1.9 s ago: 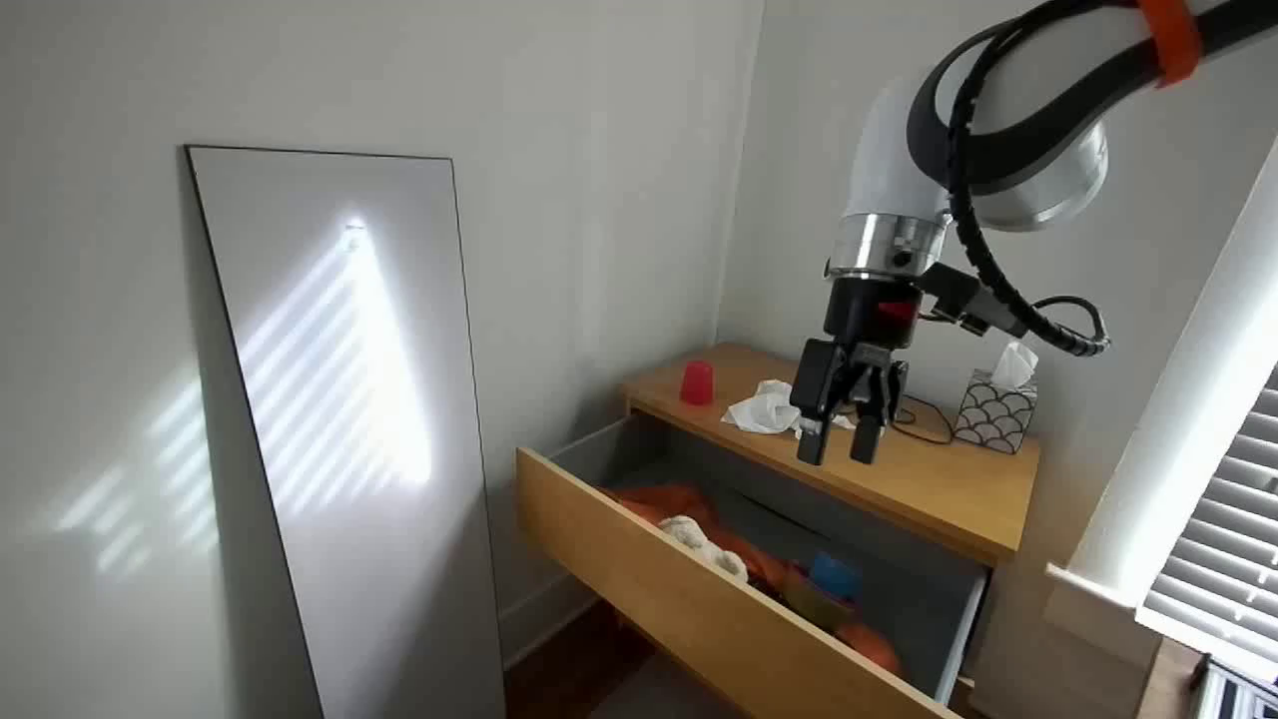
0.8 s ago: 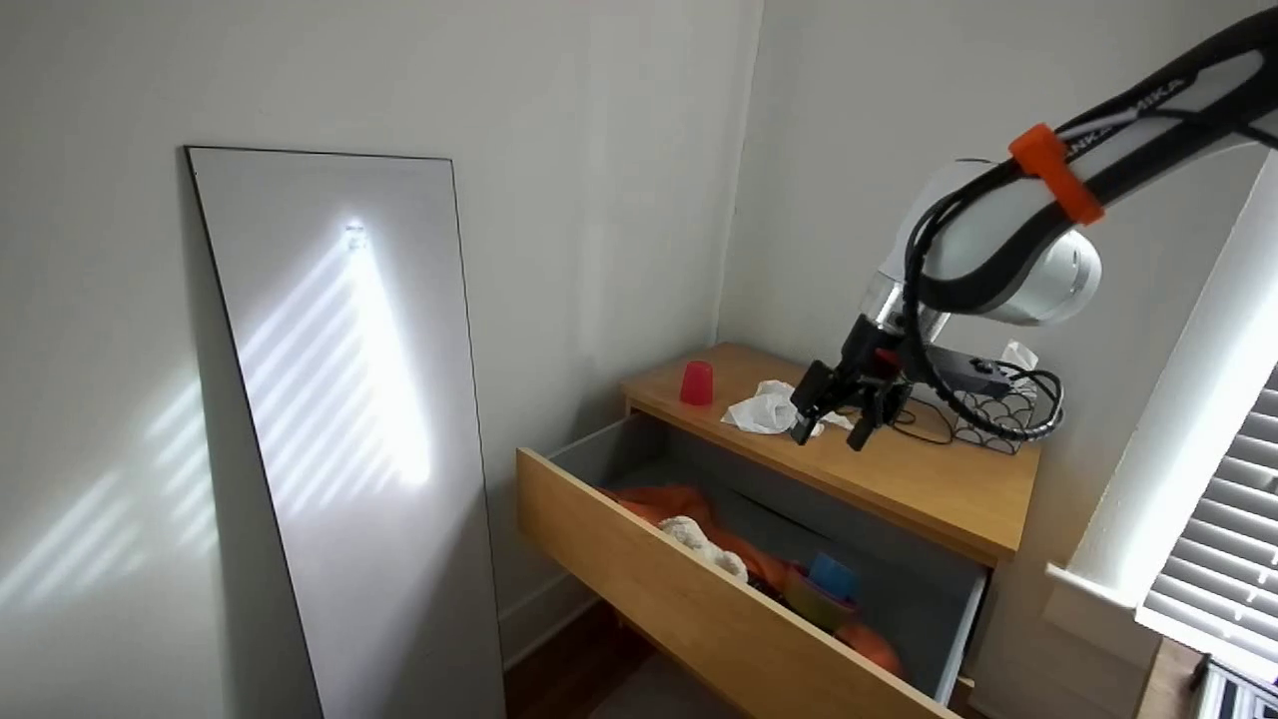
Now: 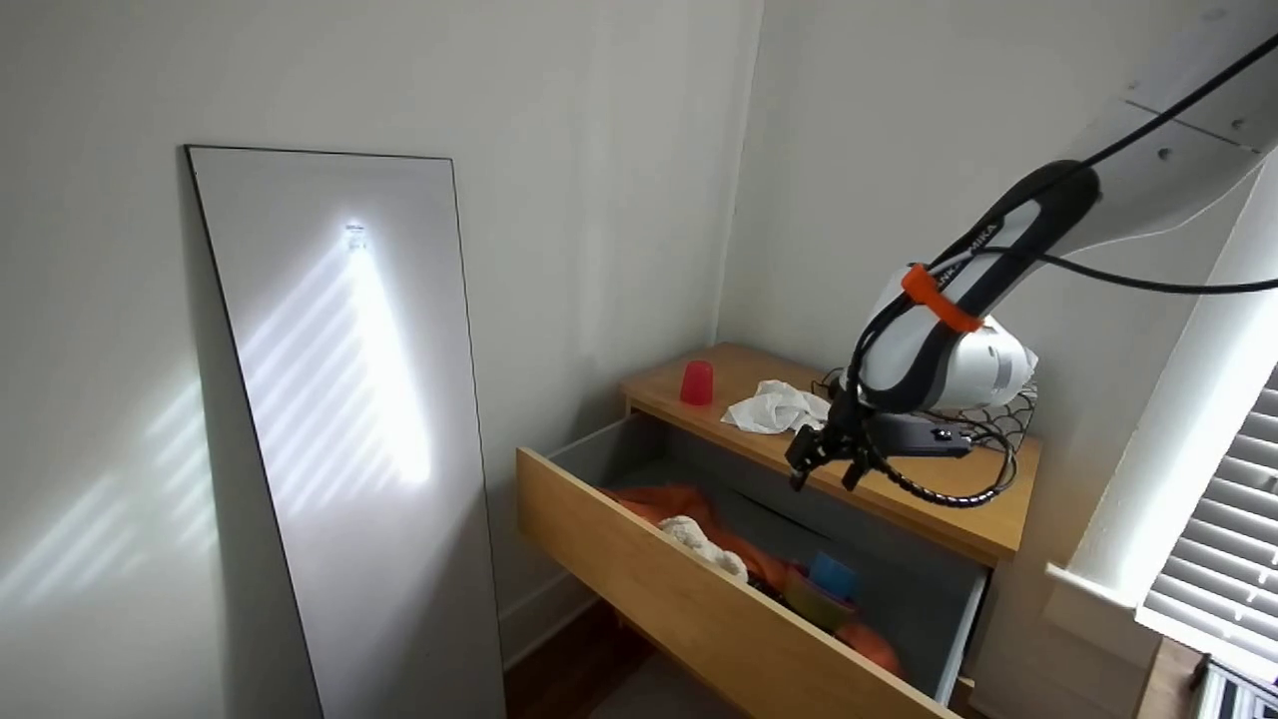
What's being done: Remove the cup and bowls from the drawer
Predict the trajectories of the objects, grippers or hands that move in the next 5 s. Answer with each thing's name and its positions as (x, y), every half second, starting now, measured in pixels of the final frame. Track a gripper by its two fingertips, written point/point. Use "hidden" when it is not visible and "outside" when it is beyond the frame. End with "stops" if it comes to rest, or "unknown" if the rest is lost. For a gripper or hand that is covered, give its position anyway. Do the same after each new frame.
blue plastic cup: (831, 585) (831, 585) (831, 585) (831, 585) (831, 585) (830, 585) (827, 587) (828, 584) (828, 573) (832, 552) (859, 496)
green bowl: (817, 603) (817, 603) (817, 603) (817, 603) (817, 603) (817, 603) (819, 605) (820, 603) (823, 594) (829, 574) (852, 518)
pink bowl: (821, 595) (821, 595) (821, 595) (821, 595) (821, 595) (821, 595) (821, 597) (824, 595) (826, 586) (832, 566) (856, 510)
gripper: (843, 486)/(796, 487) (838, 488)/(791, 490) (837, 494)/(791, 497) (827, 525)/(787, 533) (818, 553)/(781, 563) (811, 576)/(780, 584) (795, 585)/(786, 587) (795, 590)/(793, 590) (802, 589)/(799, 590) (795, 579)/(793, 581) (797, 522)/(794, 523)

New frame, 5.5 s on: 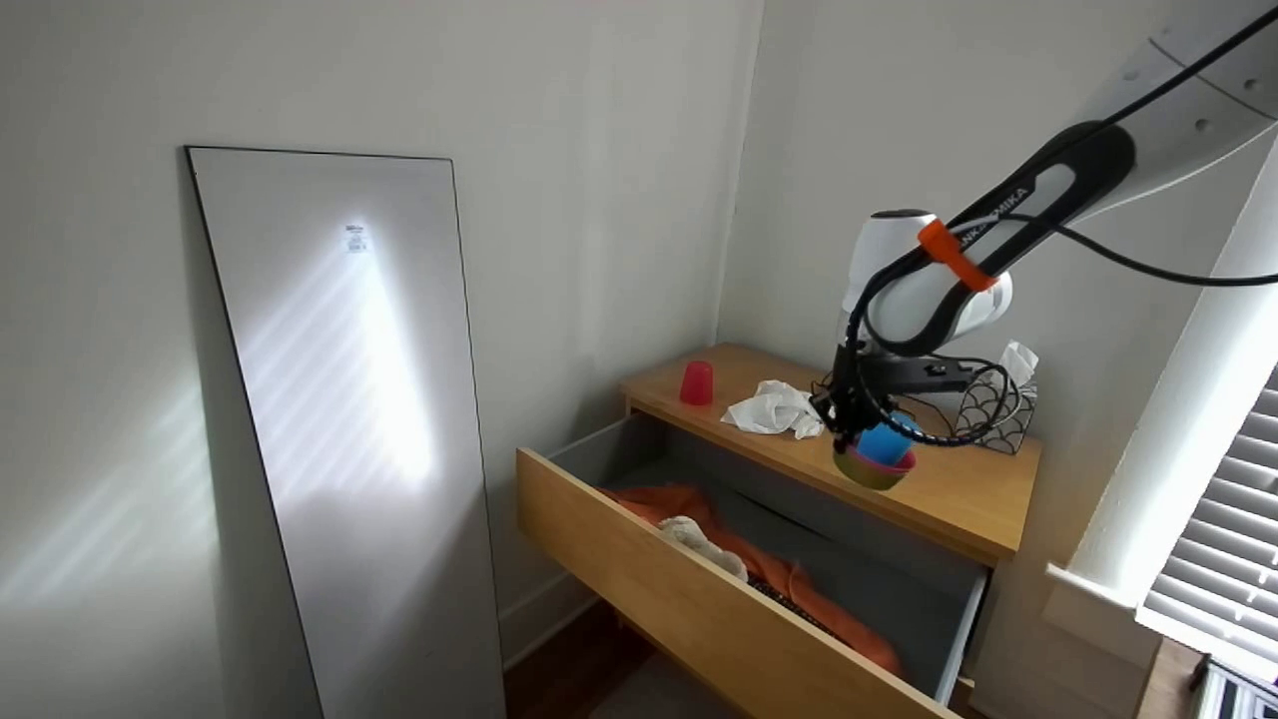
blue plastic cup: (885, 443) (907, 429) (930, 415) (959, 415) (943, 407) (927, 407) (910, 417) (900, 423) stops
green bowl: (873, 465) (890, 448) (908, 430) (942, 435) (931, 427) (917, 425) (901, 433) (892, 439) stops
pink bowl: (879, 457) (896, 441) (914, 424) (948, 427) (935, 419) (921, 418) (904, 427) (894, 433) stops
gripper: (841, 451)/(838, 451) (884, 410)/(881, 410) (885, 409)/(882, 409) (918, 422)/(914, 422) (909, 410)/(907, 411) (895, 419)/(893, 420) (880, 431)/(878, 432) (880, 419)/(865, 427) (901, 393)/(867, 407) (912, 391)/(878, 401) (916, 397)/(890, 403)

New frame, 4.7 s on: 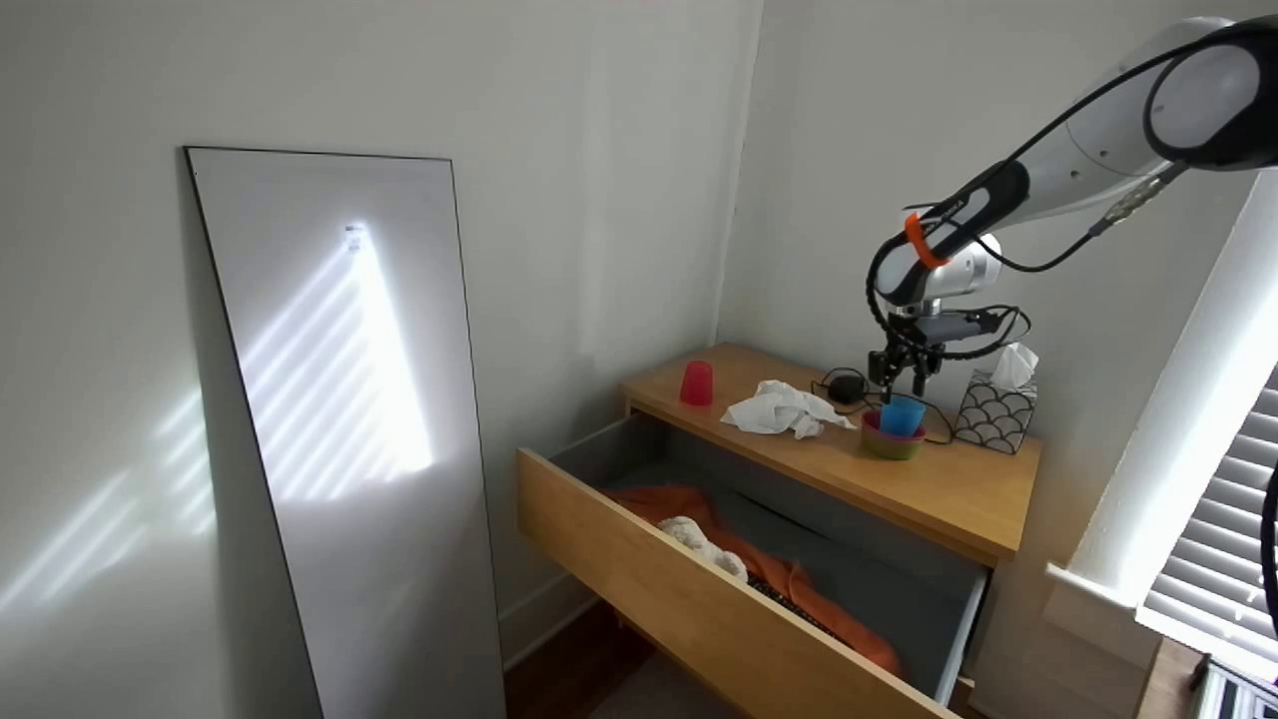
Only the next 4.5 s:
blue plastic cup: (899, 423) (899, 423) (899, 423) (893, 408) (887, 392) (862, 397) (850, 415) (850, 429) stops
gripper: (917, 394)/(887, 402) (906, 398)/(887, 401) (897, 405)/(886, 407) (888, 400)/(887, 400) (879, 379)/(878, 379) (853, 387)/(852, 387) (840, 404)/(839, 405) (842, 420)/(841, 421) (845, 419)/(837, 423) (855, 393)/(830, 406)

